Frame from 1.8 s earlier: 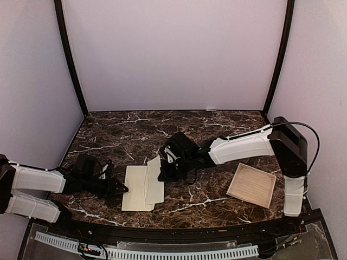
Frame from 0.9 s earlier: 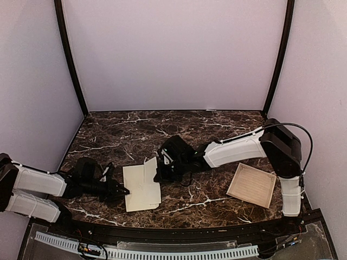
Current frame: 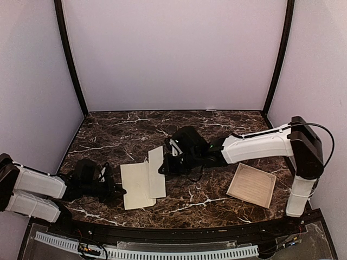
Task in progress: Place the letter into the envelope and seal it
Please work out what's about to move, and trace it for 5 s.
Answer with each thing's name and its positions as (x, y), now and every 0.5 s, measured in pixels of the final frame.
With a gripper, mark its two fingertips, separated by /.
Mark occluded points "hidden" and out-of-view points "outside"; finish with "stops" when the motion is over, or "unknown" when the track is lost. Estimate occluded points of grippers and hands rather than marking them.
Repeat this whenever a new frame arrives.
folded white letter: (157, 172) (166, 168) (170, 179) (172, 195) (171, 172) (168, 138) (171, 136) (173, 149) (169, 179) (168, 185) (165, 176)
robot's left gripper: (125, 192)/(125, 192) (115, 171)/(125, 165) (141, 160)/(143, 161) (161, 175)/(161, 177) (157, 158)/(157, 158) (145, 127)/(145, 127) (144, 135)/(145, 132) (125, 138)/(134, 138) (160, 170)/(165, 178) (170, 178)/(171, 180) (166, 168)/(166, 168)
robot's right gripper: (159, 172)/(159, 172) (169, 165)/(169, 165) (175, 183)/(176, 183) (177, 193)/(177, 193) (185, 166)/(192, 160) (188, 153)/(191, 155) (188, 144)/(188, 144) (194, 153)/(194, 153) (185, 174)/(185, 174) (186, 178)/(186, 178) (183, 165)/(188, 162)

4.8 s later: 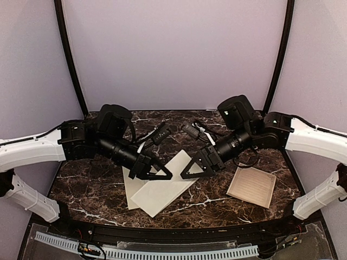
folded white letter: (167, 184) (162, 165) (156, 146) (164, 146) (160, 162) (157, 172) (157, 175) (157, 177) (158, 180) stops
robot's left gripper: (171, 177)/(171, 177) (155, 140)/(155, 140) (150, 134)/(150, 134) (144, 143)/(148, 139) (120, 170)/(131, 165) (117, 194)/(127, 188) (122, 194)/(129, 189) (126, 194)/(130, 190) (127, 195)/(131, 192) stops
robot's right gripper: (182, 176)/(186, 172) (176, 153)/(180, 154) (162, 144)/(164, 146) (167, 143)/(167, 143) (163, 164)/(163, 164) (158, 170)/(159, 170) (160, 173)/(160, 173) (163, 177)/(163, 177) (163, 180)/(163, 180) (162, 179)/(162, 179) (165, 181)/(165, 181)

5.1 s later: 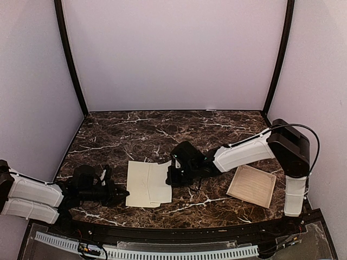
folded white letter: (160, 183) (159, 183) (159, 184) (159, 183) (158, 183) (158, 183) (158, 183) (160, 182) (162, 181) (160, 185) (160, 191)
cream envelope: (144, 184) (144, 185) (145, 186) (144, 183) (144, 185) (144, 185) (145, 185) (149, 182) (151, 181) (147, 186) (147, 192)
robot's left gripper: (128, 193)/(128, 193) (129, 194)/(129, 194) (129, 196)/(129, 196) (128, 192)/(128, 191) (128, 194)/(129, 194) (128, 195)/(128, 194) (128, 196)/(131, 193) (133, 190)/(137, 186) (136, 186)/(137, 186) (131, 192)/(136, 187) (123, 192)/(133, 185)
robot's right gripper: (167, 182)/(167, 182) (165, 183)/(165, 183) (163, 183)/(163, 183) (165, 183)/(166, 183) (162, 183)/(162, 183) (163, 182)/(163, 182) (163, 182)/(163, 183) (165, 181)/(165, 181) (167, 180)/(167, 180) (164, 185)/(164, 185) (165, 196)/(165, 196)

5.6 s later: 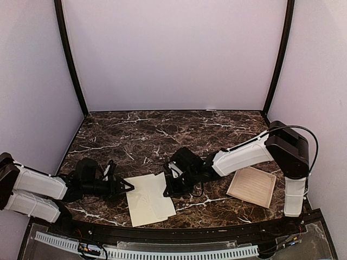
robot's left gripper: (128, 193)/(134, 188) (130, 192)/(130, 192) (131, 192)/(131, 192) (131, 194)/(131, 194) (131, 192)/(131, 192) (132, 193)/(132, 193) (133, 193)/(133, 193) stops

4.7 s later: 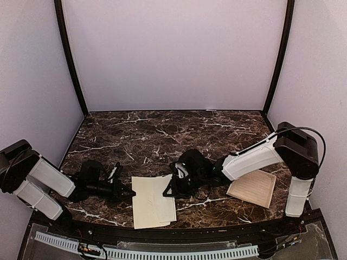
robot's right gripper: (164, 195)/(167, 195) (166, 196)/(167, 196) (166, 197)/(166, 198) (165, 199)/(165, 199) (166, 198)/(166, 199) (168, 200)/(169, 200) (166, 201)/(167, 201) (164, 201)/(164, 201) (161, 199)/(165, 200) (166, 201)/(168, 201) (165, 203)/(165, 203)

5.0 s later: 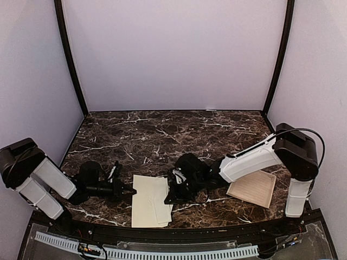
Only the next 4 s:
robot's left gripper: (136, 192)/(136, 192) (133, 191)/(136, 190) (124, 189)/(130, 184) (127, 202)/(134, 199) (131, 203)/(137, 199) (135, 204)/(138, 202) stops
robot's right gripper: (165, 203)/(165, 203) (160, 202)/(160, 202) (164, 201)/(167, 202) (167, 198)/(175, 198) (165, 198)/(172, 197) (165, 199)/(171, 199) (164, 200)/(168, 200) (160, 202)/(163, 202) (161, 197)/(171, 196)

